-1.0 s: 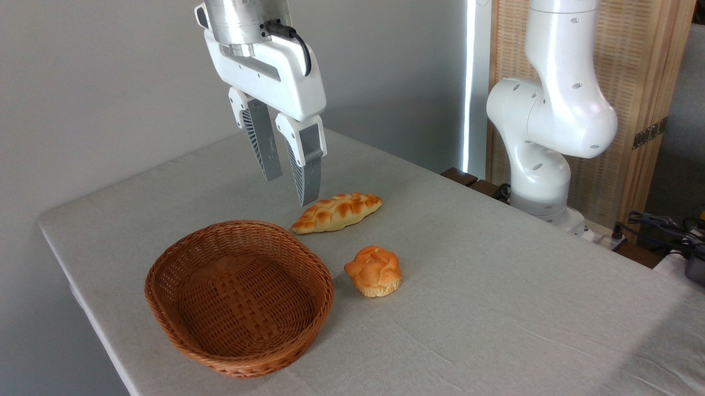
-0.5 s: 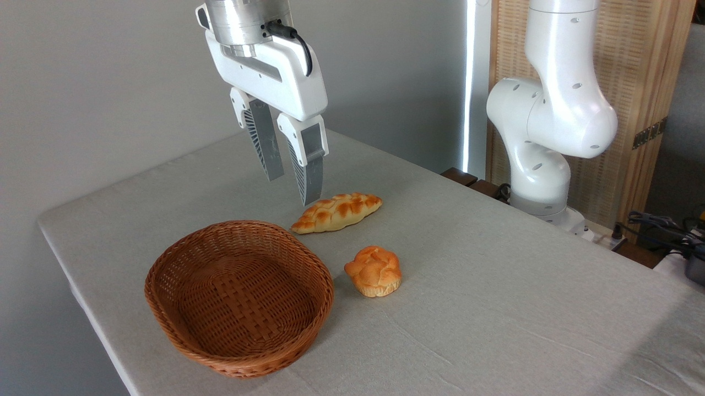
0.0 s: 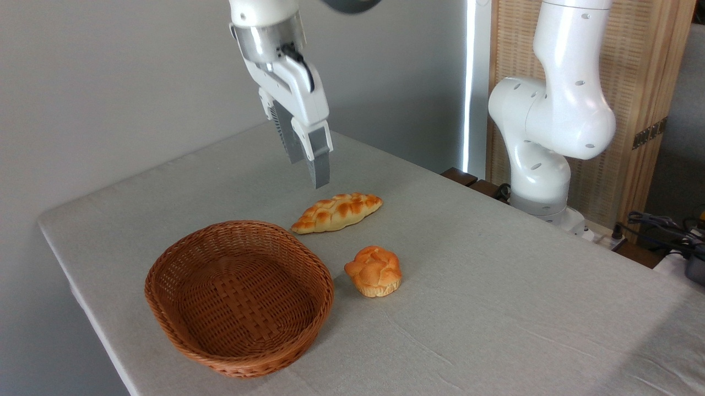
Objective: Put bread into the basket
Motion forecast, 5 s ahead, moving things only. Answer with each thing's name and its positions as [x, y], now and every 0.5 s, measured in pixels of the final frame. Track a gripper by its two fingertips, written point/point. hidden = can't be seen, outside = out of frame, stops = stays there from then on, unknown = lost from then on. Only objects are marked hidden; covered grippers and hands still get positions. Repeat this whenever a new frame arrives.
long braided bread loaf: [337, 212] [337, 212] [337, 212] [337, 212] [338, 213] [342, 199] [251, 197] [218, 254] [225, 280] stops
robot gripper: [297, 162]/[323, 186] [312, 190]/[335, 212] [324, 202]/[343, 221] [329, 207]/[345, 223] [333, 210]/[345, 224] [335, 194]/[345, 204] [252, 191]/[260, 200] [221, 249]/[227, 261] [220, 248]/[235, 275] [224, 219]/[247, 249] [245, 204]/[274, 232]

